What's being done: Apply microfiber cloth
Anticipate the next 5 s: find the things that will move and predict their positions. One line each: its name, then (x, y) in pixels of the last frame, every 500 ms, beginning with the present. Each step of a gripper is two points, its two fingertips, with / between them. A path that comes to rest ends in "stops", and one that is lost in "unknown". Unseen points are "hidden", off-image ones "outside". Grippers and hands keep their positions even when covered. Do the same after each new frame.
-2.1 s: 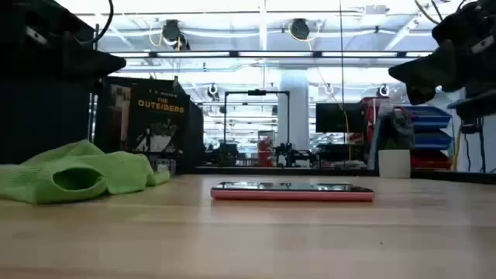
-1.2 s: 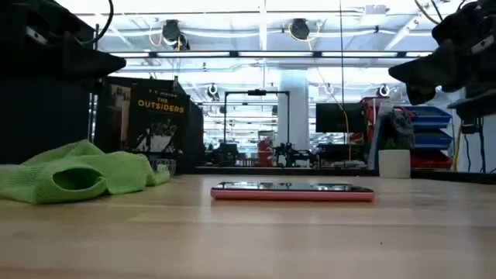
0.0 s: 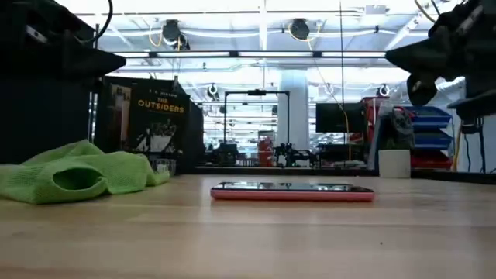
left gripper: (126, 61)/(122, 64) (128, 59)/(124, 62) (143, 64)/(139, 67) (158, 69)/(153, 71) (164, 71)/(158, 72) (161, 67)/(157, 70) (161, 67)/(157, 70) (161, 67)/(157, 70) (167, 73)/(162, 75) (178, 82)/(172, 83) (206, 112)/(199, 113)
right gripper: (384, 55)/(389, 58) (366, 36)/(371, 39) (335, 74)/(340, 75) (304, 112)/(309, 112) (285, 147)/(290, 140) (305, 193)/(293, 179) (307, 201)/(295, 188) (308, 201)/(296, 188) (308, 185)/(299, 175) (307, 159)/(303, 154) (307, 162)/(305, 159)

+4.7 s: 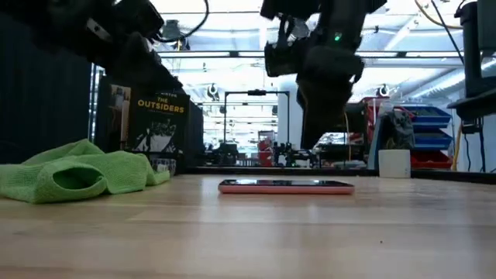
pink-cased smartphone: (286, 187) (286, 187) (286, 187) (285, 187) (284, 184) (285, 174) (286, 161) (279, 119) (265, 47) (269, 5) (268, 2)
left gripper: (182, 85)/(176, 87) (221, 130)/(214, 131) (258, 172)/(248, 170) (279, 193)/(267, 189) (280, 192)/(268, 189) (279, 192)/(267, 189) (267, 165)/(257, 163) (247, 87)/(239, 88) (238, 11)/(234, 11) (240, 19)/(245, 3) outside
right gripper: (306, 148)/(304, 145) (308, 171)/(305, 168) (306, 184)/(305, 181) (301, 184)/(302, 182) (300, 178)/(301, 182) (300, 173)/(302, 176) (300, 172)/(303, 167) (290, 130)/(295, 128) (268, 54)/(274, 57) (263, 10)/(270, 14) (259, 2)/(265, 6)

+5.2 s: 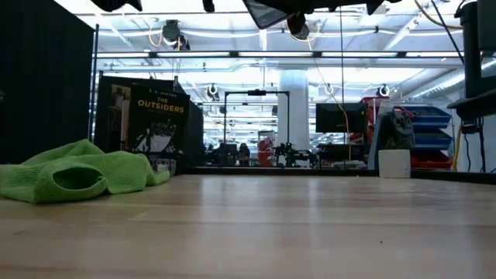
pink-cased smartphone: (267, 2) (266, 2) (260, 6) (258, 19) (257, 26) (258, 26) (258, 26) (257, 27) (257, 30) stops
Windex spray bottle: hidden hidden hidden hidden hidden hidden hidden (482, 97) (467, 98) (459, 101) (459, 101)
left gripper: outside outside (254, 0)/(253, 0) (260, 2)/(257, 5) (263, 4)/(260, 9) (263, 4)/(260, 9) (263, 4)/(260, 9) (263, 4)/(260, 9) (263, 6)/(259, 11) stops
right gripper: (257, 0)/(263, 4) (259, 3)/(267, 8) (345, 11)/(349, 0) outside outside outside outside outside outside outside outside

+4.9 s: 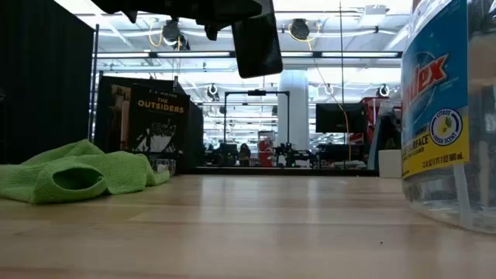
pink-cased smartphone: (256, 33) (256, 32) (256, 32) (255, 33) (256, 32) (256, 32) (266, 33) (282, 32) (322, 21) (362, 9) (374, 4)
left gripper: (262, 9)/(259, 14) (262, 9)/(259, 14) (262, 10)/(259, 15) (262, 11)/(259, 16) (262, 9)/(259, 14) (262, 9)/(259, 14) (273, 12)/(270, 17) (282, 14)/(278, 19) outside outside outside

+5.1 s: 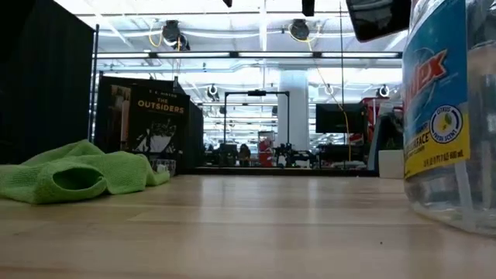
pink-cased smartphone: (375, 3) (377, 3) (371, 8) (363, 9) (342, 10) (313, 11) (312, 16) (296, 41) (277, 84) (269, 107) (261, 130)
left gripper: outside outside outside outside outside (316, 0)/(312, 0) (318, 0)/(313, 0) (311, 21)/(305, 25) (295, 64)/(290, 67) (285, 85)/(280, 87) (276, 106)/(271, 107)

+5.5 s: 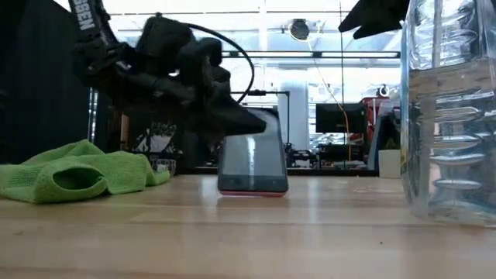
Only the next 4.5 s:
pink-cased smartphone: (253, 153) (246, 162) (242, 169) (236, 172) (223, 177) (212, 187) (207, 195) stops
left gripper: (266, 126)/(261, 128) (260, 136)/(255, 139) (255, 144)/(251, 148) (253, 150)/(248, 155) (250, 159)/(244, 167) (243, 167)/(235, 177) (225, 168)/(215, 177) (201, 165)/(191, 167) (191, 159)/(181, 161) (180, 154)/(171, 155)
right gripper: (339, 30)/(354, 37) (339, 30)/(352, 39) (339, 30)/(351, 40) (340, 31)/(351, 40) (341, 33)/(353, 42) (343, 36)/(354, 44) (356, 24)/(365, 29) (364, 18)/(374, 15) (338, 49)/(356, 37) (312, 81)/(338, 59)

